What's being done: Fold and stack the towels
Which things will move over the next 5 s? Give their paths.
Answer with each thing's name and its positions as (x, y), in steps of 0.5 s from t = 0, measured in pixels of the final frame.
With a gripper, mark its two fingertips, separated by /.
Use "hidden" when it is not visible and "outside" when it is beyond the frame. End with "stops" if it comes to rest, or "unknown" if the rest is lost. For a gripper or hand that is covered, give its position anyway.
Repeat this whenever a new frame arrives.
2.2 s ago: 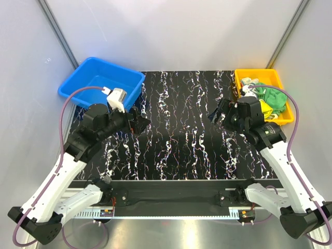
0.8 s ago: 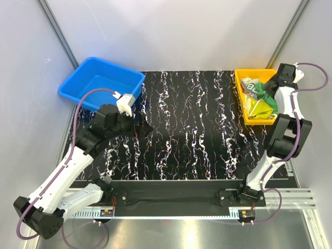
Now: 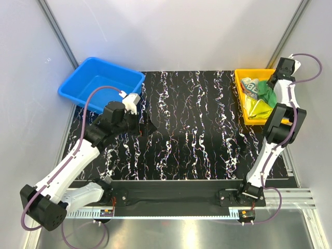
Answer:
green towel: (271, 95) (241, 98) (210, 109) (200, 139) (201, 138) (202, 137) (199, 138) (195, 140) stops
robot's left gripper: (142, 126)/(157, 129) (140, 124)/(155, 127) (130, 118)/(147, 118) (140, 122)/(155, 121) (167, 130)/(178, 130) (173, 138)/(182, 137) (173, 146)/(173, 146) (155, 133)/(161, 132) (151, 134)/(160, 133) (152, 133)/(161, 132) (149, 132)/(159, 131)
robot's right gripper: (273, 86)/(273, 86) (274, 55)/(274, 55) (203, 113)/(203, 113) (203, 131)/(208, 133) (222, 106)/(226, 108) (215, 99)/(219, 100) (207, 101)/(207, 101) (177, 108)/(177, 108) (188, 100)/(192, 100) (193, 100)/(197, 100) (191, 102)/(191, 102)

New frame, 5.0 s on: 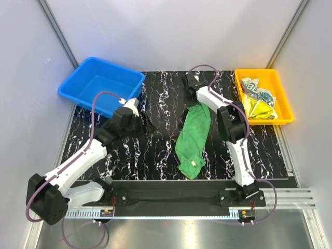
green towel: (193, 140) (187, 144) (189, 145) (189, 145) (188, 146) (185, 148) (182, 150) stops
robot's left gripper: (147, 131)/(156, 129) (144, 118)/(154, 116) (168, 116)/(177, 115) (181, 121)/(189, 122) (181, 130)/(183, 130) (171, 139)/(171, 139) (157, 124)/(166, 122) (169, 128)/(177, 127) (174, 131)/(180, 129) (176, 131)/(179, 130) (178, 129)/(178, 129)
robot's right gripper: (188, 106)/(188, 106) (197, 108)/(197, 108) (207, 123)/(209, 123) (204, 125)/(204, 125) (209, 124)/(209, 124) (201, 119)/(201, 119) (183, 116)/(183, 116) (182, 119)/(182, 119) (182, 121)/(182, 121) stops

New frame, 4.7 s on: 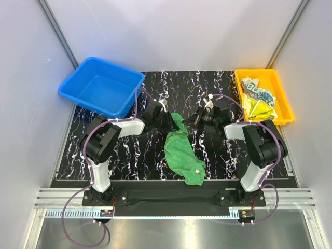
green towel: (182, 152) (182, 152) (183, 151) (185, 144) (191, 125) (193, 120) (200, 135) (195, 112) (192, 95) (192, 111) (192, 146)
robot's left gripper: (177, 130)/(179, 129) (178, 129)/(178, 129) (177, 131)/(180, 130) (178, 132)/(178, 132) (168, 99)/(168, 99) (154, 103)/(154, 103) (156, 97)/(156, 97) (155, 63)/(155, 63) (162, 63)/(162, 63) (165, 78)/(165, 78) (159, 91)/(159, 91)
robot's right gripper: (182, 122)/(182, 122) (183, 123)/(183, 123) (184, 124)/(184, 124) (184, 124)/(184, 124) (206, 82)/(206, 82) (240, 104)/(240, 104) (252, 103)/(252, 103) (221, 66)/(221, 66) (221, 61)/(221, 61) (238, 73)/(238, 73) (247, 91)/(247, 91)

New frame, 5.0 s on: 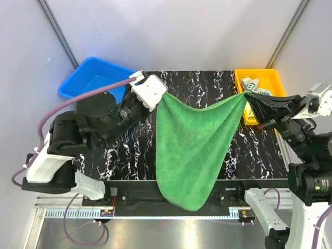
green towel: (192, 148) (194, 124) (191, 113) (191, 121) (191, 127) (191, 129) stops
robot's left gripper: (159, 90)/(159, 90) (165, 60)/(165, 60) (167, 77)/(167, 77) (165, 92)/(165, 92) (165, 107)/(165, 107) (164, 124)/(164, 124) (159, 139)/(164, 143) (156, 134)/(162, 135) (159, 138)/(164, 138) (157, 141)/(163, 141) (162, 140)/(162, 140)
robot's right gripper: (247, 89)/(247, 89) (227, 61)/(227, 61) (215, 69)/(215, 69) (215, 87)/(215, 87) (218, 103)/(218, 103) (218, 128)/(218, 128) (218, 139)/(221, 141) (217, 142)/(219, 144) (216, 145)/(217, 146) (216, 145)/(216, 145) (216, 143)/(216, 143)

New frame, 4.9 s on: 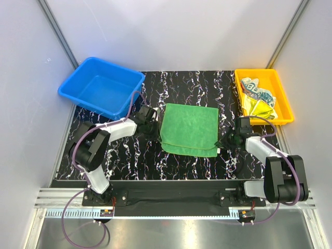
green towel: (190, 130) (190, 130) (190, 133) (190, 135) (190, 137) (190, 140) (190, 142) stops
robot's left gripper: (161, 140)/(161, 140) (163, 134)/(163, 134) (163, 149)/(163, 149) (159, 143)/(159, 143) (158, 152)/(158, 152) (162, 139)/(162, 139) (155, 159)/(155, 159) (153, 159)/(157, 159) (159, 119)/(165, 119) (163, 109)/(170, 111) (167, 114)/(172, 116)
robot's right gripper: (216, 144)/(216, 144) (217, 136)/(217, 136) (217, 152)/(217, 152) (220, 143)/(220, 143) (218, 156)/(218, 156) (221, 134)/(221, 134) (219, 162)/(219, 162) (218, 160)/(221, 162) (216, 130)/(220, 132) (219, 120)/(225, 122) (217, 122)/(220, 123)

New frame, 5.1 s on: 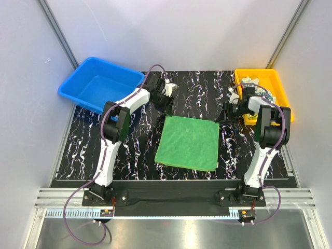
green towel: (188, 143) (188, 143) (190, 141) (192, 135) (192, 128) (192, 121) (192, 120) (192, 125) (192, 128) stops
robot's left gripper: (168, 114)/(172, 115) (168, 114)/(170, 115) (169, 115)/(169, 115) (164, 110)/(164, 110) (164, 108)/(164, 108) (165, 97)/(165, 97) (165, 99)/(165, 99) (166, 107)/(166, 107) (165, 119)/(165, 119) (165, 126)/(165, 126) (166, 132)/(166, 132)
robot's right gripper: (216, 122)/(220, 123) (215, 122)/(219, 122) (217, 121)/(217, 121) (218, 107)/(218, 107) (217, 105)/(217, 105) (217, 96)/(217, 96) (218, 102)/(218, 102) (221, 108)/(221, 108) (220, 118)/(220, 118) (221, 121)/(221, 121) (221, 126)/(221, 126)

